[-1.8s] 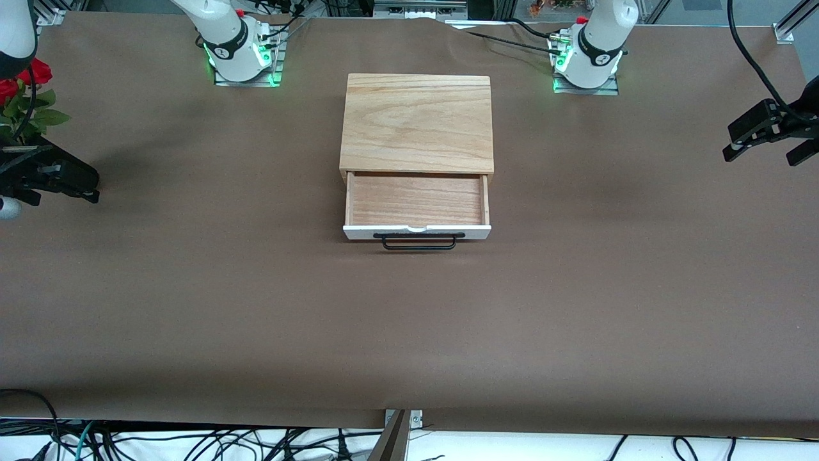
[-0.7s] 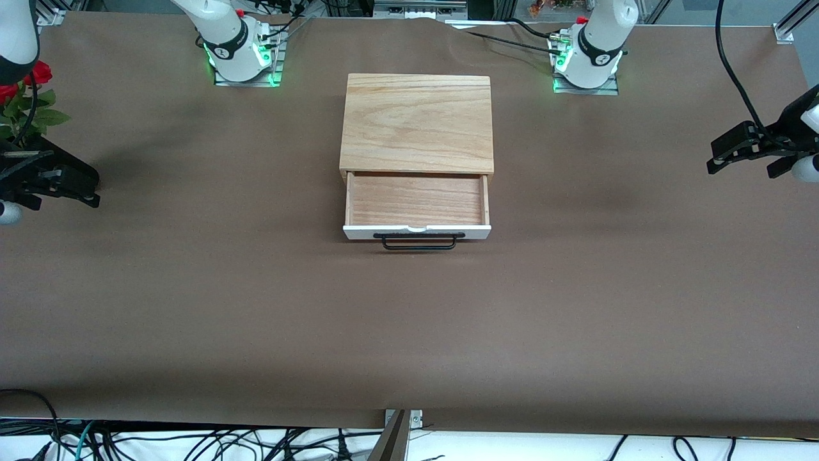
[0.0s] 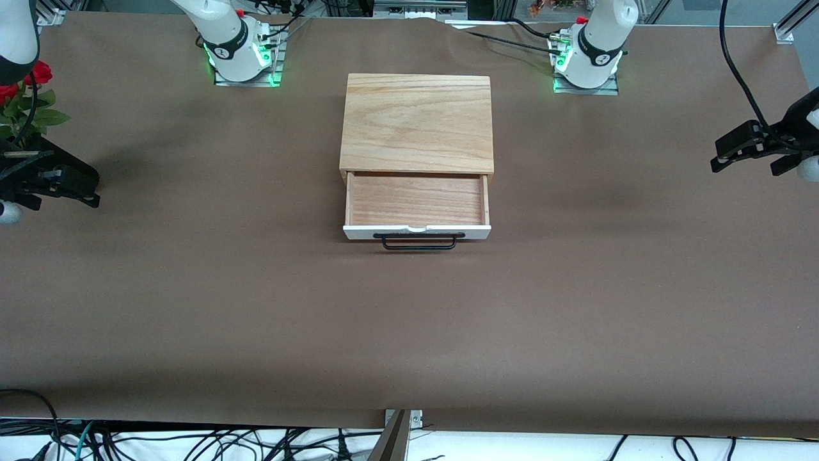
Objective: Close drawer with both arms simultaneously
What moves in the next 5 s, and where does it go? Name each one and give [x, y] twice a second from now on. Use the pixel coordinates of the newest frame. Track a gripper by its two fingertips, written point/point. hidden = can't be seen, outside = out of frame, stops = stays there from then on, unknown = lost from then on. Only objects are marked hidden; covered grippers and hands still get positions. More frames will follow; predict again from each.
robot's left gripper: [715, 166]/[771, 168] [726, 167]/[783, 167] [732, 167]/[789, 166] [734, 167]/[791, 166] [732, 165]/[789, 165] [732, 164]/[789, 163] [732, 163]/[789, 163] [721, 161]/[776, 161] [651, 166]/[700, 172] [557, 218]/[592, 225] [504, 243]/[533, 246]
robot's right gripper: [42, 207]/[96, 204] [42, 207]/[96, 204] [42, 207]/[96, 204] [42, 207]/[96, 204] [70, 222]/[121, 218] [170, 260]/[213, 250] [250, 291]/[290, 280] [298, 289]/[336, 283] [339, 271]/[374, 267] [348, 256]/[383, 252] [349, 247]/[384, 242]

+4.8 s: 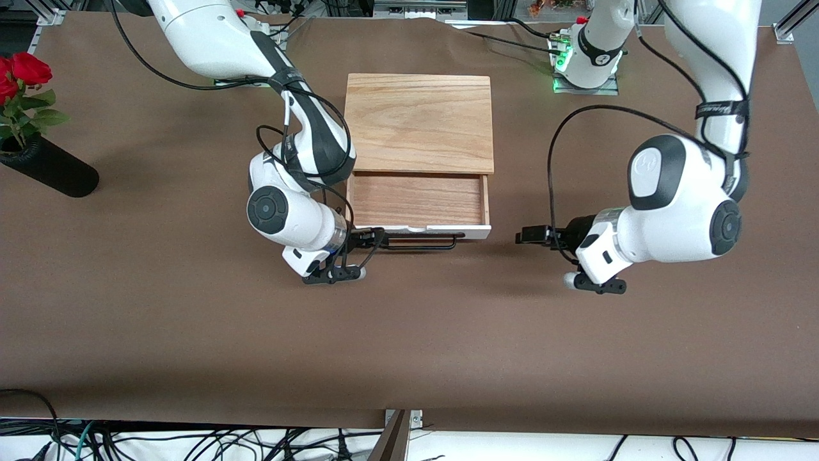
white-fronted wooden drawer with black handle: [417, 207] [417, 207] [417, 207] [417, 200] [417, 190] [417, 180] [417, 170] [417, 160] stops
robot's left gripper: [518, 238]/[551, 243] [482, 245]/[510, 247] [458, 235]/[486, 238] [455, 233]/[483, 236] [452, 225]/[480, 228] [442, 203]/[470, 208] [446, 184]/[474, 189] [457, 180]/[485, 185] [508, 188]/[538, 194] [610, 177]/[655, 186] [670, 163]/[722, 171]
robot's right gripper: [349, 250]/[383, 245] [351, 242]/[385, 237] [350, 240]/[384, 236] [349, 237]/[383, 232] [351, 222]/[385, 217] [357, 206]/[391, 199] [359, 189]/[393, 181] [359, 186]/[393, 178] [350, 197]/[385, 188] [286, 245]/[324, 237] [182, 264]/[227, 262]

